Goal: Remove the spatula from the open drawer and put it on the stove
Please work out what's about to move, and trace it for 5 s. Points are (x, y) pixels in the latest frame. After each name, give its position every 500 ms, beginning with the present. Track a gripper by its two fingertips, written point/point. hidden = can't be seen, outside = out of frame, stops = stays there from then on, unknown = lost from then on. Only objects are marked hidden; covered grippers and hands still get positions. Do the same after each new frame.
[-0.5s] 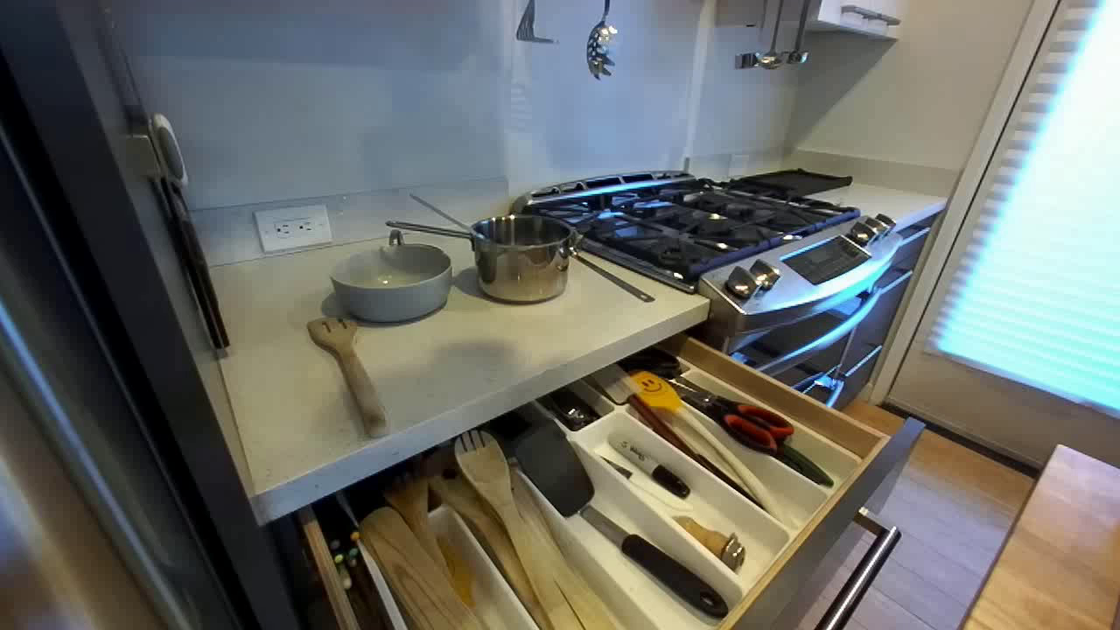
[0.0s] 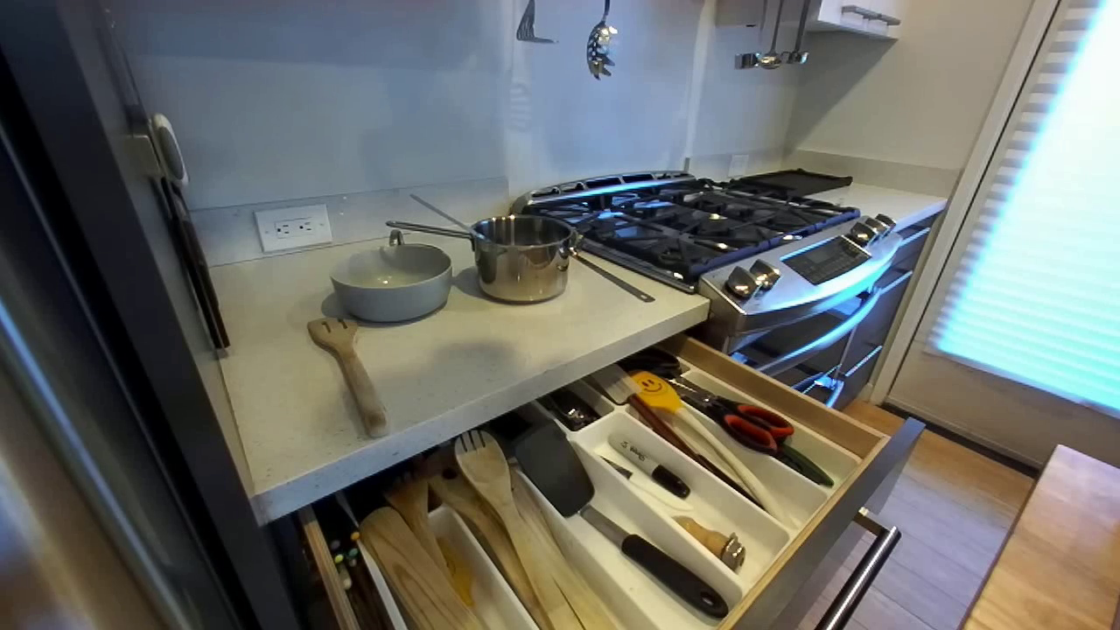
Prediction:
gripper: outside (827, 136)/(794, 167) (898, 234)/(880, 288) (883, 308)/(850, 368) (918, 422)/(878, 484) (794, 403)/(740, 448) (782, 380)/(724, 421) (798, 381)/(746, 423) (806, 455)/(769, 486) (789, 472)/(761, 492) (769, 484)/(744, 502)

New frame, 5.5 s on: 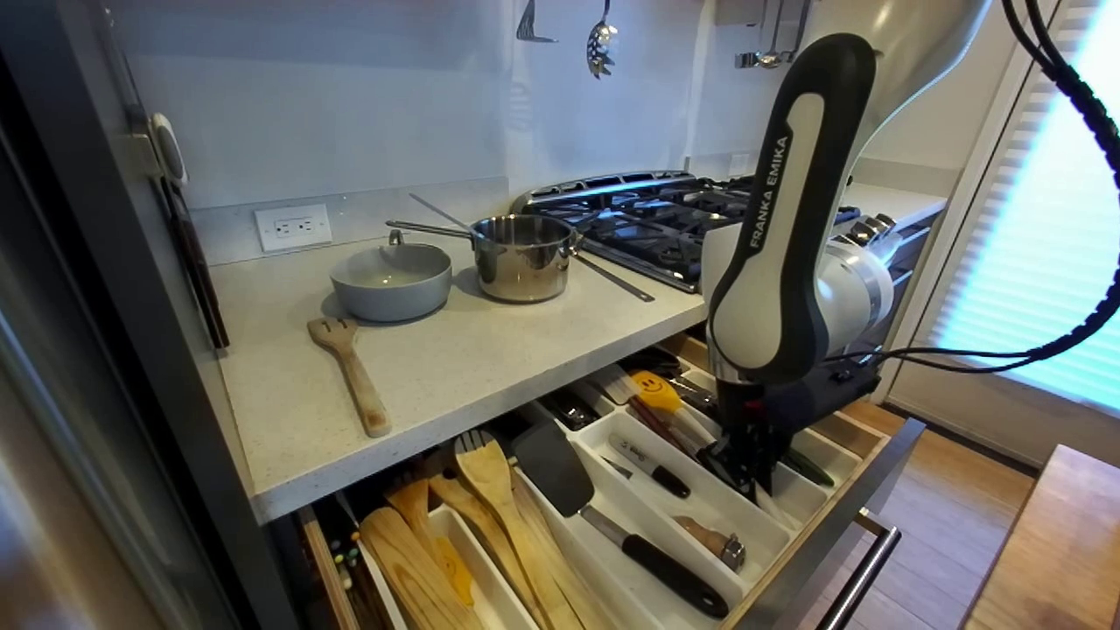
yellow spatula with wooden handle: (697, 432) (697, 428) (677, 401) (652, 369) (681, 244) (716, 158) (733, 159) (745, 163) (758, 167) (728, 199) (689, 236)
gripper: (762, 495)/(749, 504) (743, 464)/(731, 469) (716, 430)/(700, 431) (727, 376)/(713, 371) (777, 232)/(769, 219) (796, 152)/(783, 141) (797, 148)/(783, 140) (817, 163)/(803, 160) (796, 167)/(782, 166) (730, 181)/(719, 182) (708, 211)/(676, 211)

